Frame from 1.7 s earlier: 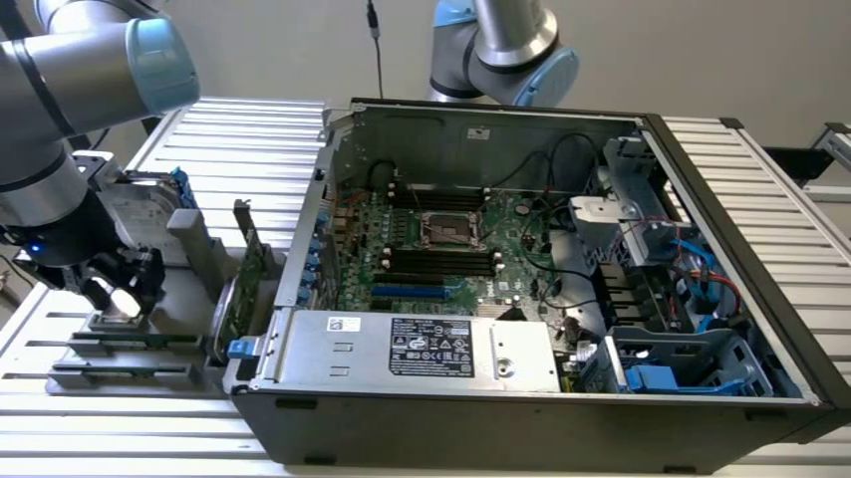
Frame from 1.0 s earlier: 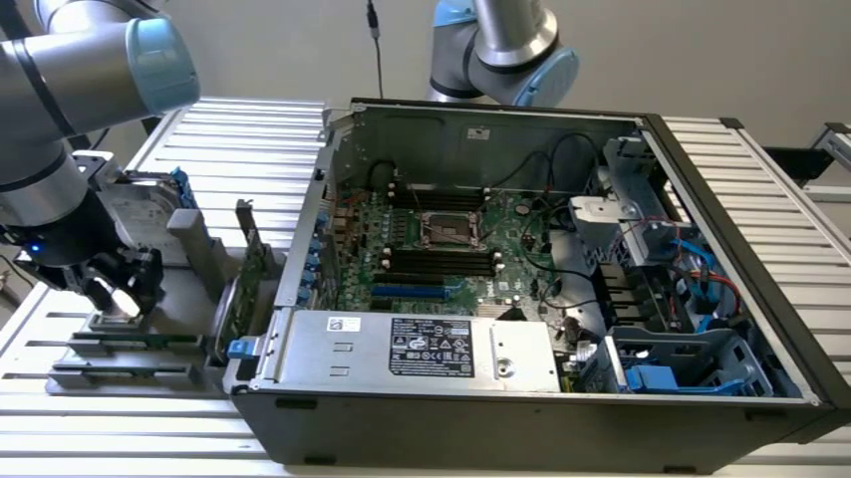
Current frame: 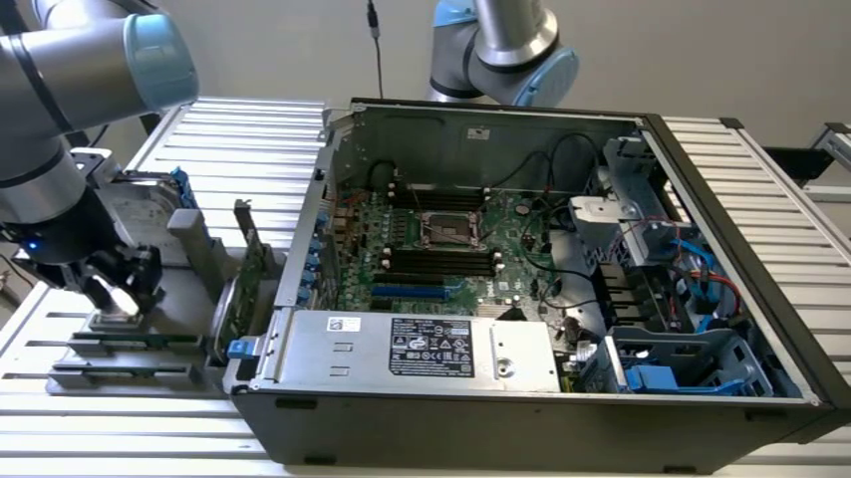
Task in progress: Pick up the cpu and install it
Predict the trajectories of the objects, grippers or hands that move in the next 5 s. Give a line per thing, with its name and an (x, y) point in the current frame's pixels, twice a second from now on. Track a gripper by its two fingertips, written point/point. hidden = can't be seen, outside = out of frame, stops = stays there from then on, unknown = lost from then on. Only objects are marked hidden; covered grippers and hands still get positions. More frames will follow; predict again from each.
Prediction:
square silver CPU: (120, 304) (115, 297) (108, 289) (98, 278) (88, 265) (80, 252) (75, 237) (77, 222) (80, 207) (102, 203) (125, 199)
gripper: (147, 308)/(109, 307) (144, 304)/(105, 302) (137, 294)/(97, 292) (129, 282)/(88, 280) (120, 269)/(78, 267) (112, 255)/(68, 253) (107, 240)/(61, 238) (104, 224)/(57, 223) (114, 210)/(65, 208) (136, 206)/(86, 203) (160, 204)/(110, 202)

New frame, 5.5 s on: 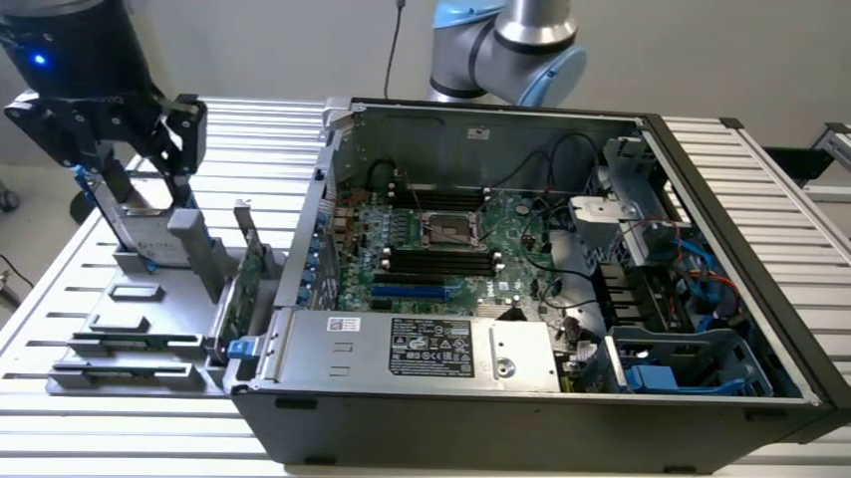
square silver CPU: (149, 195) (168, 188) (183, 179) (209, 174) (234, 169) (259, 164) (283, 159) (305, 154) (326, 149) (348, 144) (368, 143)
gripper: (182, 200)/(133, 198) (200, 191)/(150, 189) (218, 180)/(168, 178) (240, 173)/(189, 170) (265, 170)/(215, 168) (289, 167)/(240, 165) (311, 162)/(263, 160) (332, 157)/(285, 154) (352, 152)/(306, 149) (372, 148)/(328, 146) (391, 148)/(349, 145)

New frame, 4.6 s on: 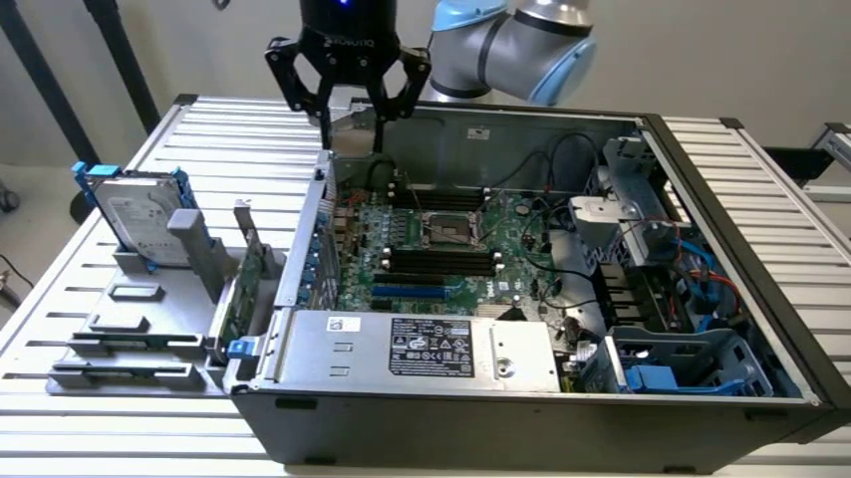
square silver CPU: (352, 143) (372, 143) (391, 142) (410, 144) (429, 147) (448, 153) (459, 158) (463, 163) (462, 167) (461, 172) (460, 177)
gripper: (376, 148)/(332, 146) (394, 148)/(353, 145) (412, 147)/(371, 145) (429, 148)/(390, 146) (448, 152)/(410, 150) (466, 157)/(429, 155) (478, 163)/(442, 162) (479, 169)/(444, 167) (478, 173)/(443, 171) (477, 177)/(443, 175) (476, 182)/(442, 180)

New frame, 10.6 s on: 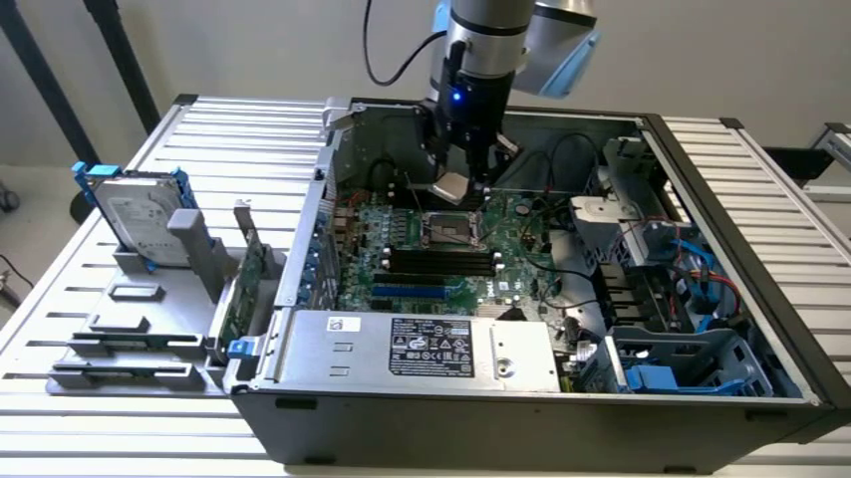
square silver CPU: (451, 189) (451, 191) (451, 193) (451, 195) (451, 198) (451, 200) (451, 201) (452, 202) stops
gripper: (468, 199)/(441, 184) (468, 202)/(442, 185) (467, 206)/(444, 187) (467, 209)/(445, 190) (466, 212)/(447, 192) (465, 215)/(448, 194) (463, 216)/(448, 194) (461, 217)/(449, 195) (460, 220)/(450, 197) stops

